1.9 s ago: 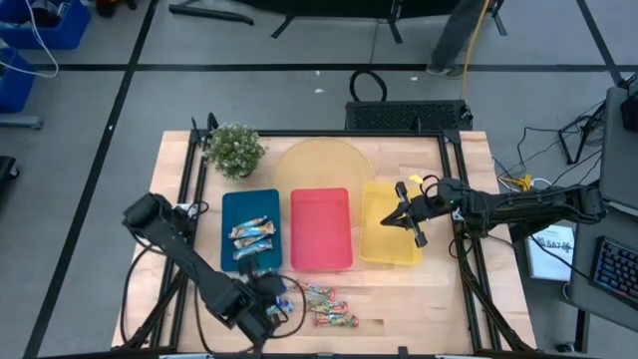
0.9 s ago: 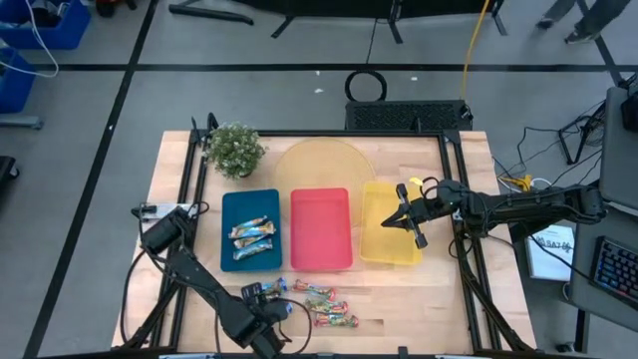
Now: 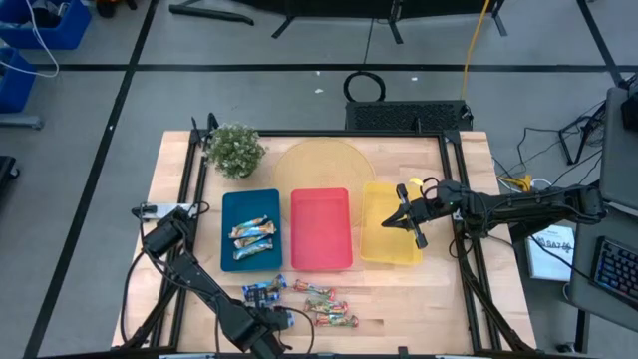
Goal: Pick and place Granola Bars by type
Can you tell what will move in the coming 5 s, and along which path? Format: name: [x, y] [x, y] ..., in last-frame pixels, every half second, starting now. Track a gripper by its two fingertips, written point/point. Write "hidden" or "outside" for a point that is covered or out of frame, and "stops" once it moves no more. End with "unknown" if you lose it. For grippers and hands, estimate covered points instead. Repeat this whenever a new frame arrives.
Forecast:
blue granola bar: [273, 318] [294, 318] [302, 311] hidden hidden hidden hidden hidden hidden hidden [321, 231]
robot's left gripper: [269, 322]/[269, 325] [285, 313]/[285, 317] [304, 320]/[303, 326] [298, 314]/[296, 333] [299, 312]/[298, 322] [299, 317]/[299, 324] [300, 304]/[298, 311] [329, 226]/[329, 233] [327, 228]/[327, 233] [326, 228]/[327, 237] [326, 225]/[326, 246]

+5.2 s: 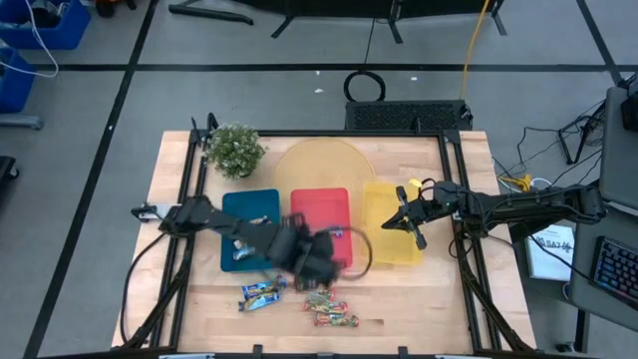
blue granola bar: [258, 301] hidden hidden hidden hidden hidden [306, 257] [316, 237] [315, 248] stops
robot's left gripper: [307, 240]/[311, 261] [266, 287]/[269, 301] [266, 298]/[268, 312] [262, 299]/[264, 312] [264, 309]/[265, 312] [291, 311]/[291, 315] [329, 233]/[330, 237] [318, 233]/[318, 237] [326, 239]/[325, 251] [284, 265]/[285, 282] [274, 295]/[275, 308]

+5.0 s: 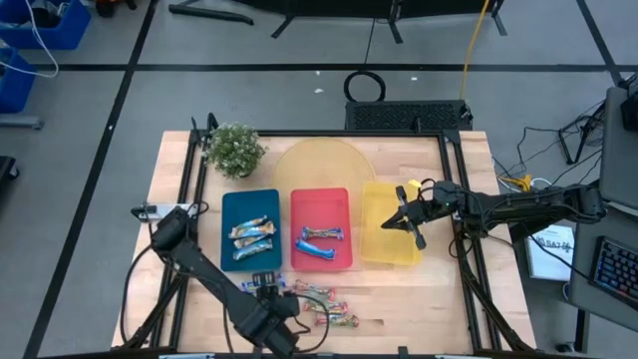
blue granola bar: [263, 285] [263, 285] hidden hidden hidden hidden hidden hidden hidden hidden [320, 215]
robot's left gripper: [274, 295]/[275, 308] [268, 284]/[271, 298] [271, 287]/[274, 301] [277, 315]/[278, 327] [274, 304]/[277, 323] [279, 304]/[283, 328] [279, 308]/[281, 319] [288, 313]/[288, 317] [323, 250]/[323, 254] [325, 215]/[324, 218] [327, 214]/[326, 223]

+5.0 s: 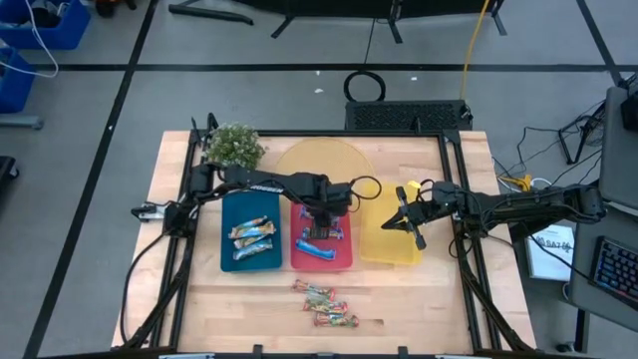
robot's left gripper: [327, 214]/[326, 223] [309, 202]/[308, 213] [269, 215]/[269, 215] [267, 233]/[267, 233] [267, 222]/[267, 225] [266, 218]/[266, 221] stops
robot's right gripper: [381, 226]/[381, 226] [380, 226]/[380, 226] [380, 226]/[380, 226] [378, 214]/[378, 214] [378, 218]/[378, 218] [358, 256]/[358, 256] [333, 304]/[333, 304] [342, 330]/[342, 317] [346, 339]/[345, 323] [344, 335]/[344, 321] [347, 340]/[346, 329]

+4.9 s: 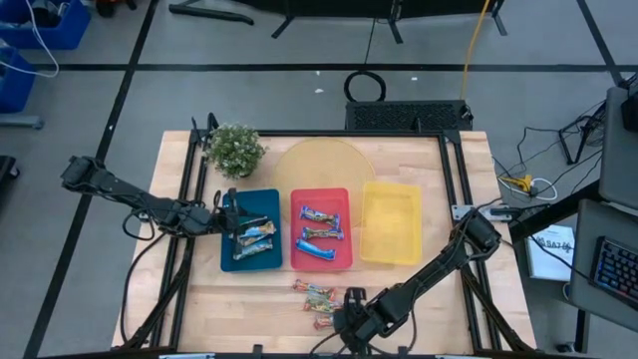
red and green granola bar: [335, 320] [338, 320] [338, 320] [338, 320] [344, 309] [371, 254] [385, 226] [385, 231] stops
robot's right gripper: [345, 338]/[345, 326] [339, 335]/[338, 324] [345, 336]/[345, 319] [347, 334]/[346, 319] [348, 324]/[348, 321] [380, 254]/[381, 251] [389, 234]/[390, 232] [388, 237]/[389, 231] [387, 240]/[390, 227] [363, 248]/[363, 233] [329, 292]/[329, 274]

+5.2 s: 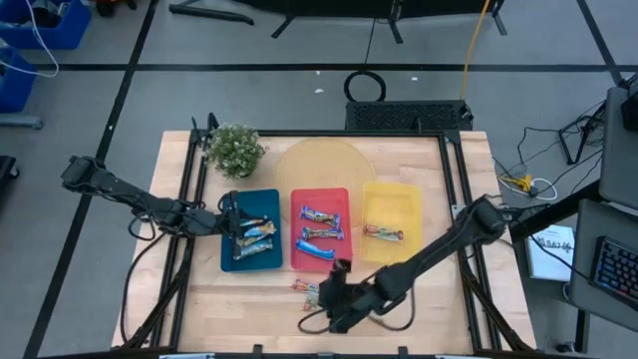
red and green granola bar: [325, 306] [325, 306] [325, 306] [342, 281] [363, 250] [388, 213] stops
robot's right gripper: [317, 303]/[318, 286] [335, 318]/[336, 302] [337, 317]/[338, 302] [339, 311]/[339, 307] [362, 270]/[362, 267] [399, 219]/[401, 216] [400, 216]/[401, 213] [400, 217]/[402, 210] [400, 215]/[404, 205] [343, 266]/[342, 256] [308, 302]/[304, 284]

